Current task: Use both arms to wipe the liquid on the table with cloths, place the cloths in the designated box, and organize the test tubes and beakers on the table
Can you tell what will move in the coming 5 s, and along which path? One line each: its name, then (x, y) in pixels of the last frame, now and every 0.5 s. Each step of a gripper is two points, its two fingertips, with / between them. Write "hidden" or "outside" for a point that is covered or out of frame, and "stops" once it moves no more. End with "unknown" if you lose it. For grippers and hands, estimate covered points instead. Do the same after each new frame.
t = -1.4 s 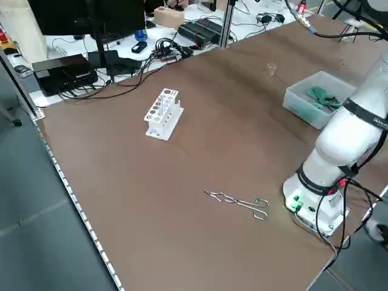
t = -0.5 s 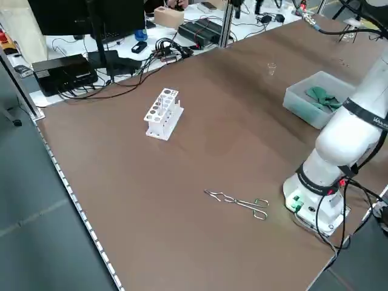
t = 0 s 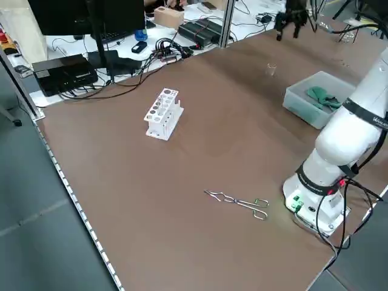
green cloth: (312, 108) (312, 108) (312, 108) (312, 108) (312, 108) (306, 96) (288, 68) (258, 79) (250, 100) (244, 115) (238, 128)
green cloth with dark patch: (323, 98) (323, 98) (323, 98) (323, 98) (323, 98) (323, 98) (322, 97) (322, 97) (322, 97) (323, 91) (325, 84)
robot's left gripper: (295, 37)/(280, 40) (319, 71)/(305, 75) (315, 94)/(301, 98) (314, 103)/(301, 106) (313, 112)/(308, 113) (304, 99)/(303, 99) (287, 65)/(286, 65) (253, 72)/(252, 72) (248, 97)/(247, 97) (242, 111)/(242, 111) (222, 122)/(221, 122)
robot's right gripper: outside (328, 9)/(322, 10) (328, 29)/(317, 32) (327, 39)/(315, 43) (325, 32)/(313, 35) (325, 31)/(313, 34) (326, 36)/(315, 40) (340, 61)/(325, 66) (333, 84)/(318, 90) (327, 94)/(315, 99) (321, 95)/(320, 96)

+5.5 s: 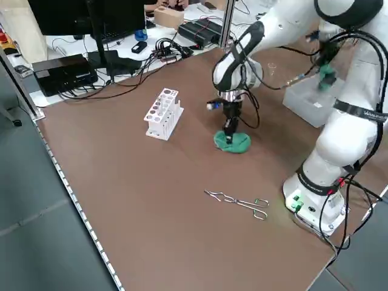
green cloth: (232, 142) (241, 138) (242, 127) (241, 115) (230, 124) (213, 147) (242, 115) (273, 88) (308, 81) (317, 89) (318, 95)
green cloth with dark patch: (327, 76) (331, 43) (334, 43) (338, 52) (335, 57) (329, 59) (333, 59) (339, 58) (346, 59) (342, 63) (338, 63)
robot's left gripper: (231, 142)/(230, 143) (240, 139)/(240, 139) (247, 109)/(247, 110) (247, 104)/(247, 104) (224, 125)/(224, 125) (210, 148)/(210, 148) (225, 117)/(224, 117) (271, 80)/(271, 80) (307, 76)/(306, 76) (319, 86)/(319, 86) (320, 82)/(317, 84)
robot's right gripper: (327, 68)/(326, 69) (332, 30)/(331, 31) (333, 38)/(333, 38) (342, 39)/(342, 40) (341, 52)/(340, 52) (329, 60)/(329, 60) (327, 58)/(326, 58) (341, 55)/(341, 55) (350, 58)/(350, 58) (344, 61)/(344, 61) (333, 59)/(333, 59)

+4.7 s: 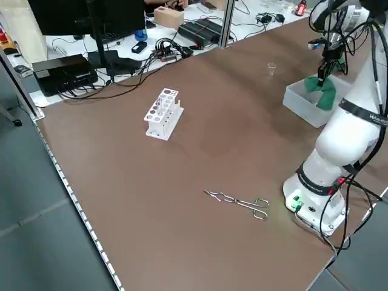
green cloth: (321, 92) (317, 98) (312, 105) (308, 110) stops
green cloth with dark patch: (340, 64) (337, 62) (333, 60) (330, 58) hidden hidden hidden hidden hidden hidden hidden
robot's left gripper: (321, 84)/(320, 85) (318, 81)/(312, 84) (311, 65)/(302, 71) (280, 48)/(273, 55) (275, 46)/(268, 56) (276, 47)/(269, 57) (273, 50)/(268, 57) (272, 52)/(269, 57) stops
robot's right gripper: (337, 62)/(336, 62) (338, 55)/(337, 55) (341, 54)/(341, 54) (327, 60)/(326, 60) (341, 55)/(340, 55) (350, 56)/(350, 56) (339, 61)/(339, 61) (336, 64)/(335, 64) (343, 54)/(343, 53) (342, 58)/(342, 58) (338, 67)/(338, 67)

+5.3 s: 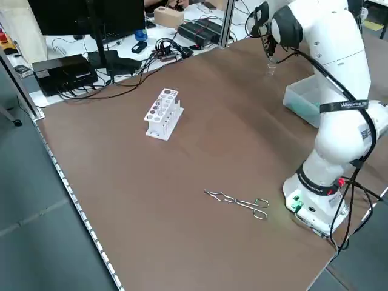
green cloth with dark patch: hidden hidden hidden (340, 39) (336, 59) (332, 80) (327, 92) (324, 98) stops
clear glass test tube: (269, 63) (267, 60) (259, 52) (247, 47) (217, 59) (187, 70) (171, 82) (163, 90) (164, 92) (163, 101) (162, 108)
robot's left gripper: (273, 51)/(271, 54) (275, 44)/(273, 47) (278, 34)/(276, 36) (252, 30)/(250, 31) (216, 35)/(214, 36) (191, 49)/(188, 51) (171, 65)/(167, 67) (167, 72)/(163, 73) (166, 73)/(163, 75) (167, 78)/(164, 80) (170, 70)/(157, 77)
robot's right gripper: (342, 66)/(342, 66) (354, 57)/(353, 57) (348, 38)/(348, 38) (340, 26)/(339, 26) (331, 53)/(329, 53) (340, 68)/(337, 69) (332, 56)/(323, 55) (307, 38)/(303, 36) (290, 47)/(293, 45) (282, 49)/(291, 50) (278, 53)/(289, 57)

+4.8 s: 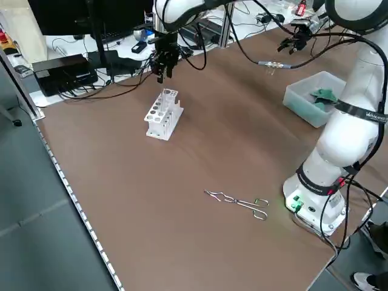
small clear beaker: (271, 69) (271, 69) (271, 69) (271, 69) (271, 69) (272, 66) (274, 58) (277, 51) hidden hidden hidden
robot's left gripper: (169, 76)/(161, 80) (171, 55)/(156, 63) (207, 18)/(189, 22) outside outside/(223, 4) outside/(221, 4) stops
robot's right gripper: (280, 50)/(291, 52) (275, 56)/(285, 62) (269, 62)/(279, 69) (269, 63)/(279, 71) (267, 64)/(276, 71) (266, 67)/(271, 72) (266, 65)/(271, 69) (270, 51)/(275, 55) (288, 30)/(292, 33) (309, 16)/(315, 19) (335, 6)/(340, 8)

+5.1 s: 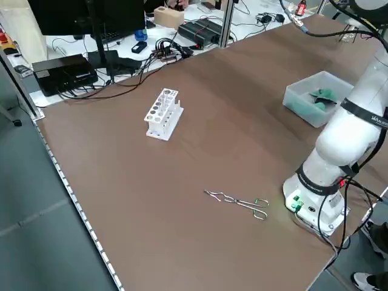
robot's right gripper: (340, 4)/(346, 7) (354, 10)/(359, 12) (357, 13)/(362, 15) (358, 16)/(363, 17) (357, 16)/(362, 18) (357, 16)/(362, 18) (357, 15)/(365, 18) (364, 11)/(373, 14) outside (329, 2)/outside (305, 6)/(313, 2)

